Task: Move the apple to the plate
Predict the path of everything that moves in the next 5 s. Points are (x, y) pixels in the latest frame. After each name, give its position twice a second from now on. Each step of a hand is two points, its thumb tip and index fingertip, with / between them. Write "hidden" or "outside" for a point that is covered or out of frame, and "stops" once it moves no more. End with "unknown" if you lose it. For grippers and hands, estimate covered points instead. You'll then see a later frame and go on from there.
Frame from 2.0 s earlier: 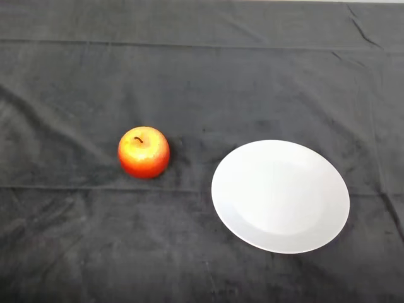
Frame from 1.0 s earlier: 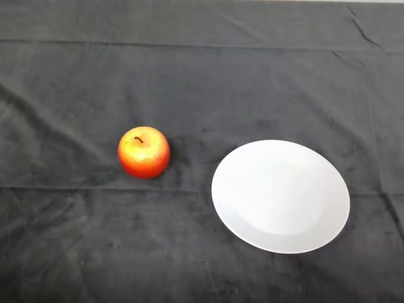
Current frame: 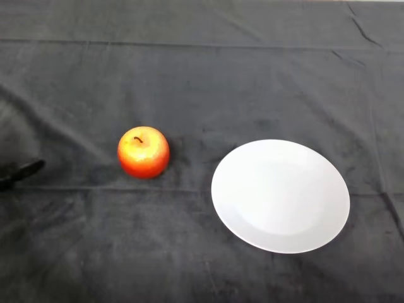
red-yellow apple: (144, 152) (144, 152) (144, 152) (144, 152) (144, 152) (151, 153) (155, 153) (181, 131) (213, 140) (239, 164) (246, 170)
black robot hand: (43, 163)/(0, 104) (91, 178)/(0, 103) (134, 190)/(59, 104) (151, 194)/(95, 98) (172, 194)/(128, 98) (173, 175)/(166, 119) (177, 175)/(172, 121) (203, 158)/(201, 100) (230, 170)/(238, 111) (252, 197)/(270, 138) (254, 213)/(264, 110)

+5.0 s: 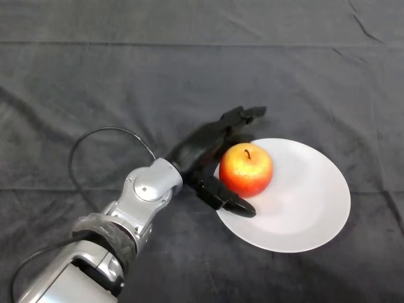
black robot hand: (254, 213)/(264, 110) (226, 199)/(223, 85) (185, 164)/(154, 51) (131, 167)/(76, 63) (85, 159)/(4, 70) (32, 157)/(0, 79) outside outside outside outside outside

